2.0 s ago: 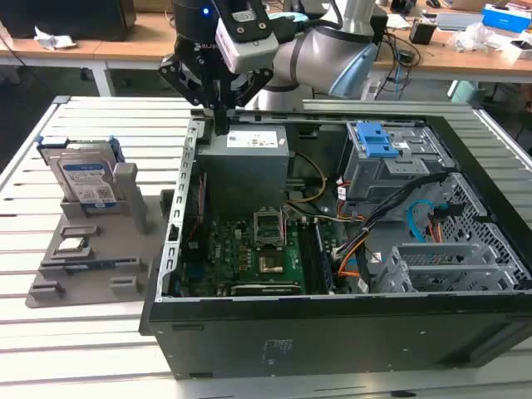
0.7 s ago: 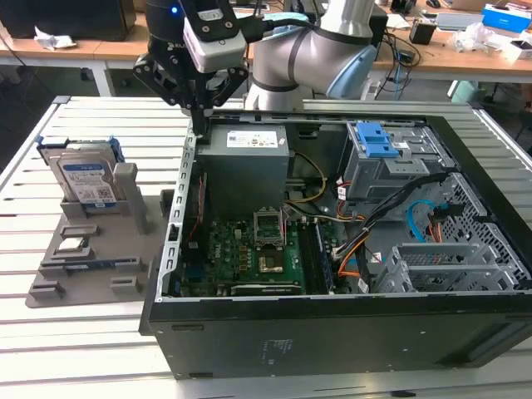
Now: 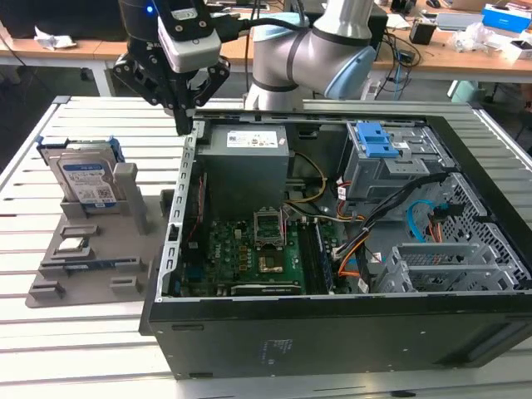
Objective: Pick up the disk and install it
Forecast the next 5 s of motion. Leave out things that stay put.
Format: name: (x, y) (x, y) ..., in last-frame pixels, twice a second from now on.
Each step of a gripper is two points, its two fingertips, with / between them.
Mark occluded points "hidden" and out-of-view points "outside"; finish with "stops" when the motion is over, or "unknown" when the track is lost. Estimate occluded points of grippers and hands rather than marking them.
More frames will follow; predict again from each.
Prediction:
black two-finger gripper: (181, 135)/(188, 134) (169, 135)/(176, 134) (159, 135)/(167, 134) (154, 135)/(161, 134) (147, 135)/(155, 134) (140, 135)/(147, 134) (133, 135)/(140, 134) (127, 135)/(134, 134) (121, 135)/(128, 134) (115, 135)/(122, 134) (108, 135)/(115, 134)

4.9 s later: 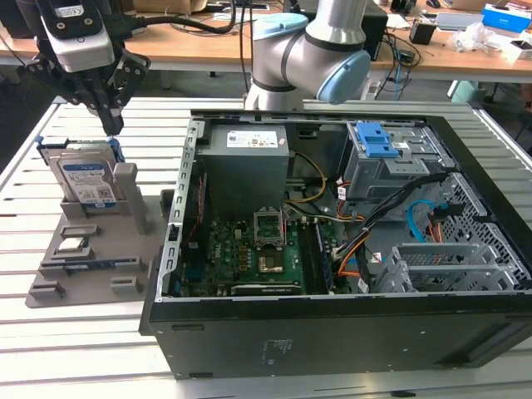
black two-finger gripper: (110, 135)/(117, 134) (101, 135)/(108, 134) (94, 135)/(102, 134) (88, 135)/(96, 134) (81, 135)/(89, 134) (75, 135)/(82, 134) (68, 135)/(75, 135) (57, 136)/(65, 135) (49, 136)/(56, 135) (41, 136)/(49, 135) (34, 136)/(41, 135)

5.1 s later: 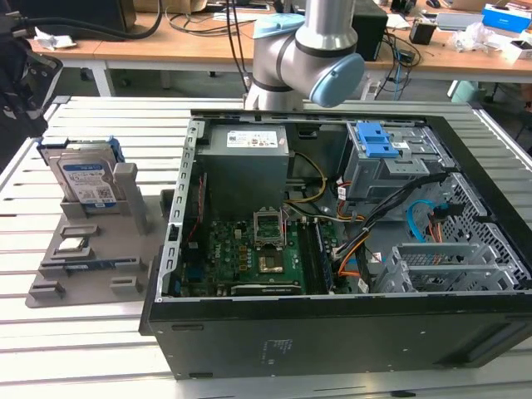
black two-finger gripper: (32, 136)/(40, 135) (28, 136)/(36, 135) (24, 136)/(31, 135) (19, 136)/(27, 135) (15, 136)/(23, 135) stops

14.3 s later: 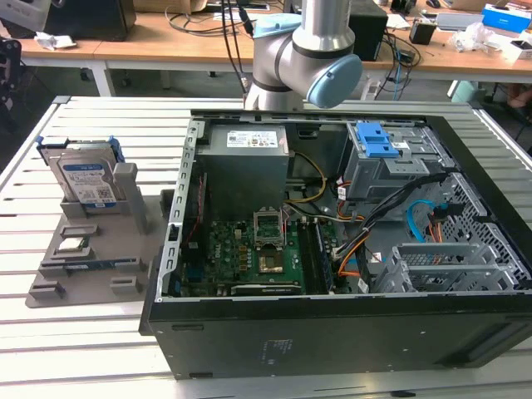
black two-finger gripper: (9, 132)/(14, 130) (9, 133)/(14, 130) (9, 133)/(14, 130) (9, 133)/(14, 130) (9, 134)/(13, 130) (9, 134)/(13, 131) (8, 136)/(14, 128) (6, 139)/(16, 123) (4, 143)/(18, 119) (4, 145)/(22, 115) (6, 147)/(27, 111)

